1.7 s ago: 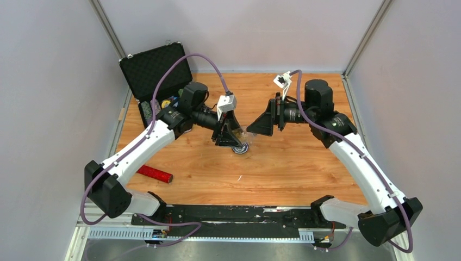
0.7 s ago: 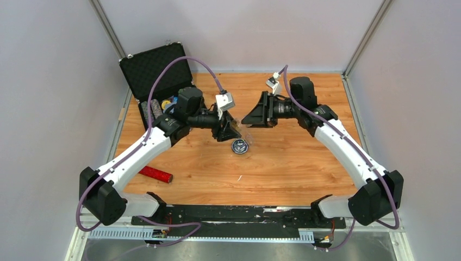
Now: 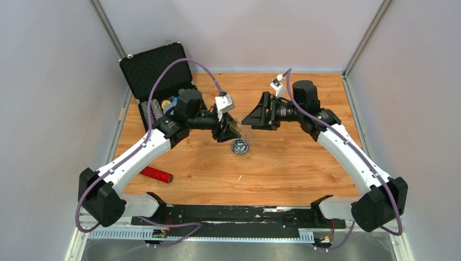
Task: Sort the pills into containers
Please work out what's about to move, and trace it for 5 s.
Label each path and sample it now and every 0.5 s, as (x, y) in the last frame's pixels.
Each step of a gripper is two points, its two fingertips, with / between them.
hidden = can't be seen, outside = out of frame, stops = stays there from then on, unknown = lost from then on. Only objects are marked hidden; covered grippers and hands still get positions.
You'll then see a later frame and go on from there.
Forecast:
clear pill bottle: (234, 128) (235, 130) (238, 133) (238, 131) (238, 130) (237, 131) (240, 135) (232, 136) (227, 141) (227, 145) (228, 147)
small bottle cap: (244, 125) (246, 127) (248, 130) (247, 128) (247, 127) (249, 126) (252, 120) hidden (282, 138) (284, 142) (283, 143)
robot's left gripper: (238, 125)/(241, 136) (237, 125)/(240, 136) (240, 134)/(242, 144) (238, 128)/(240, 138) (237, 127)/(240, 138) (241, 130)/(242, 141) (242, 136)/(240, 146) (233, 133)/(235, 143) (227, 142)/(231, 151) (228, 144)/(233, 153) (228, 147)/(233, 155)
robot's right gripper: (242, 122)/(251, 126) (241, 121)/(246, 126) (244, 133)/(248, 130) (242, 122)/(249, 127) (243, 124)/(246, 127) (246, 128)/(249, 126) (250, 123)/(251, 118) (269, 111)/(276, 113) (280, 136)/(288, 139) (280, 143)/(288, 146) (276, 142)/(289, 147)

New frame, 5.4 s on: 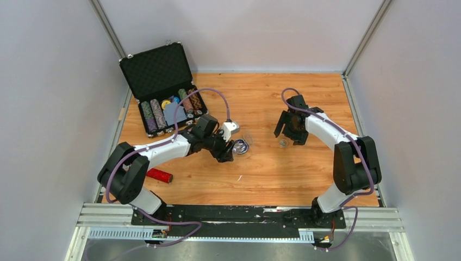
robot's right gripper: (278, 136)/(294, 143) (280, 137)/(296, 145) (280, 138)/(297, 146) (280, 139)/(297, 147) (280, 141)/(296, 149) (280, 141)/(296, 149) (280, 141)/(295, 149) (279, 143)/(294, 151) stops

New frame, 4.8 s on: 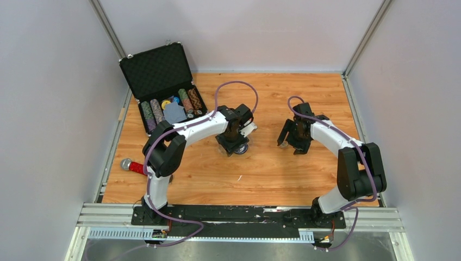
clear pill bottle: (228, 148) (228, 148) (227, 148) hidden hidden hidden (232, 95) (231, 93) (237, 105) (241, 115) (240, 120)
small bottle cap: (283, 143) (283, 143) (283, 143) (283, 143) (283, 143) (283, 143) (283, 142) (281, 136) hidden (263, 112) (257, 114)
robot's left gripper: (223, 147)/(230, 155) (223, 147)/(230, 155) (222, 148)/(229, 156) (221, 146)/(228, 154) (226, 133)/(234, 141) (232, 115)/(241, 123) (230, 90)/(240, 99) (234, 90)/(243, 99) (241, 104)/(246, 115) (243, 114)/(245, 126) (244, 120)/(244, 131)
robot's right gripper: (279, 145)/(294, 152) (279, 145)/(294, 153) (279, 145)/(294, 153) (278, 145)/(293, 153) (276, 141)/(292, 149) (277, 142)/(290, 148) (279, 144)/(290, 148) (279, 143)/(287, 146) (269, 112)/(277, 114) (264, 116)/(267, 114) (254, 116)/(258, 113)

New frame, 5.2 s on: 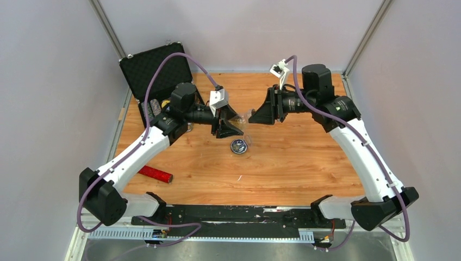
clear pill bottle: (239, 121) (238, 125) (237, 125) (236, 127) (234, 134) (233, 134) (232, 129) (235, 126) stops
small bottle cap: (252, 115) (250, 118) (249, 123) (247, 125) (245, 132) (244, 133) (241, 125) (246, 121) (247, 125) (248, 126) (249, 122)
robot's left gripper: (243, 121)/(244, 133) (242, 124)/(242, 136) (241, 125)/(241, 137) (241, 125)/(241, 137) (239, 133)/(237, 145) (238, 134)/(237, 146) (235, 125)/(237, 137) (238, 121)/(241, 133) (245, 126)/(245, 139) stops
robot's right gripper: (250, 119)/(254, 116) (249, 122)/(254, 119) (248, 127)/(253, 124) (247, 128)/(251, 125) (244, 139)/(248, 134) (243, 139)/(248, 135) (237, 126)/(245, 127) (235, 114)/(253, 114) (244, 129)/(256, 119) (244, 128)/(254, 121) (245, 127)/(251, 123)

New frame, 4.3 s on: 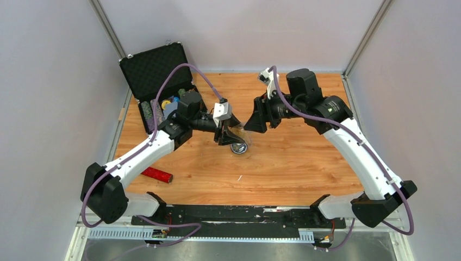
robot's left gripper: (246, 129)/(245, 141) (246, 129)/(245, 141) (242, 123)/(244, 135) (242, 118)/(245, 130) (246, 127)/(245, 139) (246, 130)/(245, 142) (243, 127)/(243, 139) (245, 122)/(246, 134) (245, 129)/(244, 141) stops
robot's right gripper: (245, 128)/(253, 121) (246, 128)/(255, 122) (241, 121)/(250, 121) (238, 110)/(257, 113) (247, 130)/(259, 115) (249, 131)/(254, 124) (244, 125)/(251, 124) (238, 105)/(255, 112) (247, 127)/(260, 113) (247, 129)/(254, 122) (243, 127)/(249, 126)

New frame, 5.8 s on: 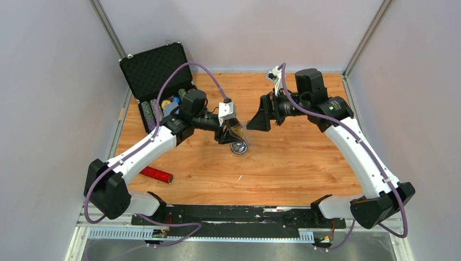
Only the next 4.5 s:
robot's right gripper: (247, 126)/(258, 118) (246, 131)/(253, 123) (243, 129)/(248, 127) (237, 116)/(253, 124) (246, 127)/(259, 121) (246, 134)/(256, 123) (245, 132)/(250, 127) (244, 121)/(252, 122) (245, 117)/(262, 114) (245, 134)/(253, 127)

